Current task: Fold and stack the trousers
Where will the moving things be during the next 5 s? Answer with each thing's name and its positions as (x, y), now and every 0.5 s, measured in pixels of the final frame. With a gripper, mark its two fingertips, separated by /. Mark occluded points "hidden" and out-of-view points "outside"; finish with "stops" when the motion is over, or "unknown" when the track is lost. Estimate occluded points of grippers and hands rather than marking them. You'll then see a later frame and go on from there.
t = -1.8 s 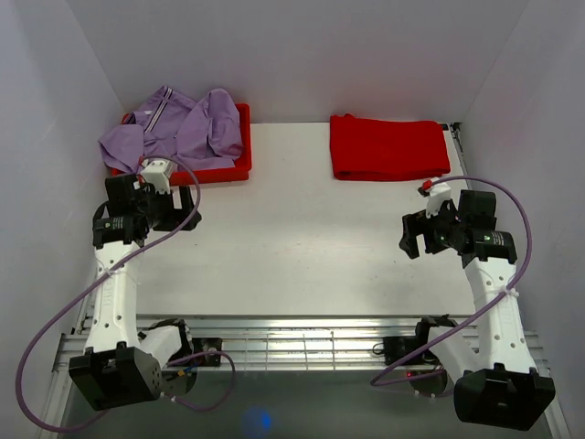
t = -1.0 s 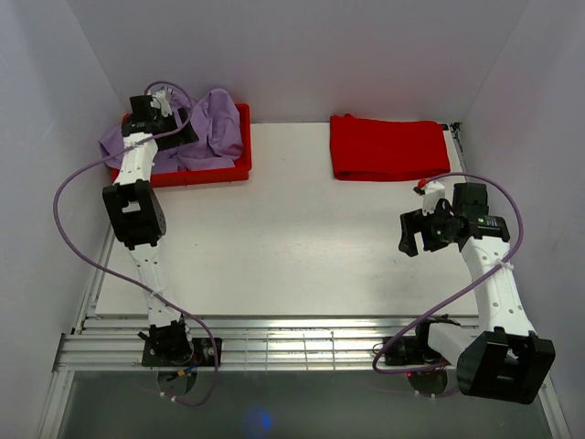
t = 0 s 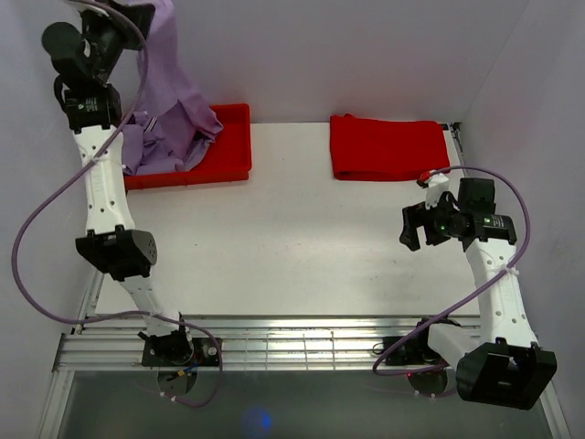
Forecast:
purple trousers: (166, 108) (191, 153) (212, 191) (210, 187) (210, 187) (210, 187) (210, 187) (210, 187) (210, 187) (225, 184) (242, 198)
robot's left gripper: (153, 6)/(153, 6) (249, 106)/(249, 106) (256, 160)/(274, 165) (124, 145)/(148, 138) (125, 159)/(145, 155) (136, 157)/(158, 152) (133, 144)/(146, 142) (135, 146)/(161, 144) (147, 151)/(147, 151) (157, 120)/(157, 120) (279, 247)/(279, 247)
robot's right gripper: (401, 239)/(427, 228) (394, 225)/(417, 212) (371, 235)/(389, 221) (332, 239)/(347, 221) (303, 242)/(317, 225) (306, 242)/(320, 224) (310, 243)/(325, 225) (312, 242)/(327, 224) (313, 241)/(328, 223) (333, 225)/(350, 211) (344, 231)/(357, 217)

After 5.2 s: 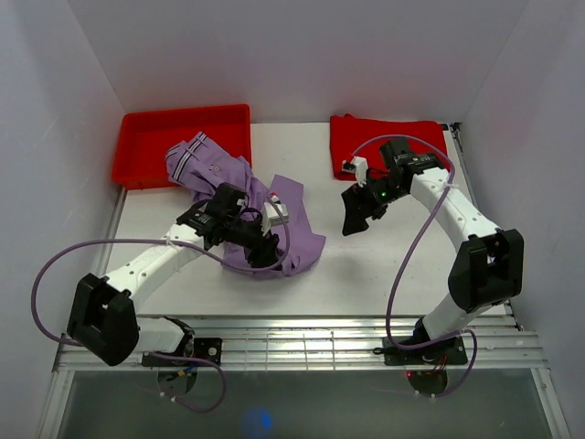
purple trousers: (249, 209) (251, 222) (251, 222) (249, 219) (252, 205) (266, 164) (246, 170) (231, 255) (233, 269) (234, 270) (242, 269)
robot's left gripper: (279, 251)/(283, 266) (188, 139)/(210, 147) (163, 163)/(181, 161) (180, 161)/(191, 160) (175, 123)/(175, 123) (176, 64)/(176, 64) (130, 85)/(130, 85) (136, 160)/(136, 160) (137, 182)/(137, 182) (137, 192)/(137, 192) (137, 194)/(137, 194)
robot's right gripper: (343, 233)/(357, 219) (315, 246)/(329, 231) (289, 258)/(301, 237) (292, 243)/(295, 237) (324, 221)/(324, 221) (393, 174)/(394, 174) (439, 193)/(439, 193) (416, 235)/(430, 214) (331, 205)/(341, 187) (275, 227)/(284, 210) (329, 208)/(329, 208)

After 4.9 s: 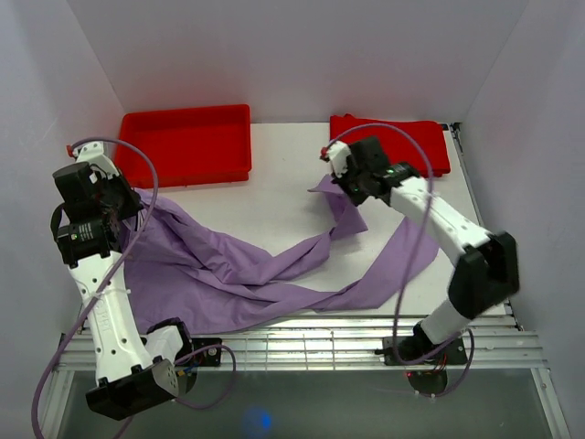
purple trousers: (241, 270) (242, 267) (247, 259) (247, 259) (247, 259) (247, 254) (247, 253) (247, 253) (247, 253) (251, 250) (250, 249)
robot's left gripper: (136, 195)/(136, 195) (135, 195)/(135, 195) (125, 176)/(148, 165) (100, 242)/(123, 232) (141, 286)/(157, 283) (141, 266)/(141, 266) (146, 240)/(164, 243) (243, 263)/(248, 278) (253, 280)/(255, 287) (246, 245)/(246, 245) (244, 240)/(244, 240)
robot's right gripper: (347, 196)/(347, 196) (447, 222)/(447, 222) (448, 201)/(466, 195) (434, 254)/(454, 236) (418, 293)/(428, 278) (436, 246)/(436, 246) (394, 236)/(402, 213) (374, 272)/(372, 254) (382, 266)/(382, 266) (411, 284)/(411, 260) (383, 247)/(386, 226)

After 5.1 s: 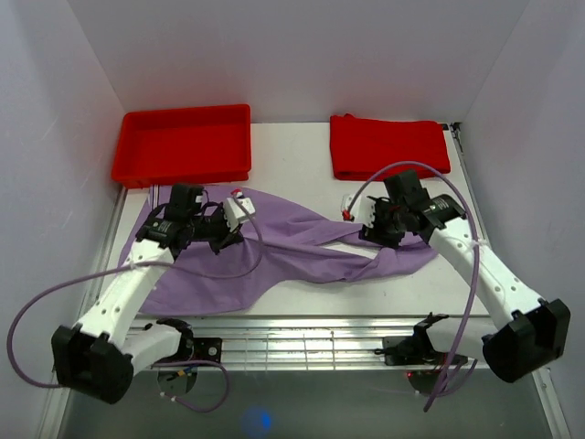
purple trousers: (250, 249) (252, 250) (255, 252) (258, 255) (259, 255) (260, 248) stops
robot's left gripper: (244, 239)/(244, 239) (241, 240)/(241, 240) (240, 248)/(240, 248) (244, 253)/(244, 253) (244, 253)/(244, 253) (243, 252)/(243, 252) (242, 253)/(242, 253) (244, 253)/(244, 253) (245, 253)/(245, 253) (247, 246)/(247, 246) (245, 236)/(245, 236)
robot's right gripper: (378, 241)/(382, 221) (373, 262)/(374, 251) (383, 264)/(383, 264) (410, 284)/(409, 281) (406, 260)/(411, 239) (424, 247)/(425, 247) (424, 176)/(437, 158) (385, 246)/(383, 227) (389, 251)/(389, 251) (442, 208)/(442, 208) (445, 298)/(442, 277)

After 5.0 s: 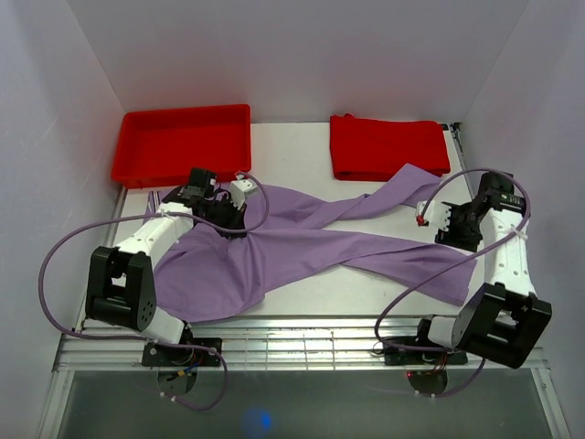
purple trousers: (263, 247) (263, 247) (263, 247) (263, 245) (263, 247) (265, 254) (267, 259) stops
robot's left gripper: (246, 234)/(246, 234) (245, 235)/(245, 235) (244, 236)/(244, 236) (248, 229)/(248, 229) (229, 229)/(238, 238) (180, 293)/(191, 298) (137, 297)/(148, 299) (131, 251)/(144, 257) (180, 208)/(191, 214) (185, 227)/(196, 230) (184, 232)/(195, 235)
robot's right gripper: (457, 245)/(460, 226) (447, 248)/(450, 236) (448, 250)/(448, 250) (481, 199)/(481, 199) (470, 282)/(470, 282) (474, 278)/(474, 278) (481, 286)/(485, 268) (487, 242)/(495, 214) (438, 183)/(452, 161) (398, 216)/(402, 202) (422, 170)/(422, 170)

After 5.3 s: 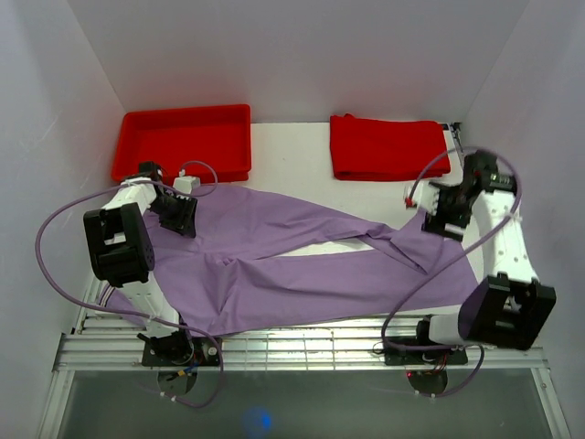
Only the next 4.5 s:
robot's left gripper: (184, 233)/(195, 235) (185, 232)/(195, 235) (187, 233)/(195, 235) (182, 237)/(182, 237) (171, 239)/(171, 239) (171, 239)/(171, 239) (171, 239)/(171, 239) (171, 239)/(171, 239) (171, 239)/(171, 239) (168, 234)/(168, 234)
robot's right gripper: (442, 236)/(446, 209) (432, 213)/(441, 195) (425, 214)/(425, 214) (463, 207)/(463, 207) (471, 262)/(474, 243) (480, 211)/(501, 194) (451, 256)/(468, 248) (465, 220)/(466, 220) (456, 218)/(457, 216) (472, 216)/(483, 186)

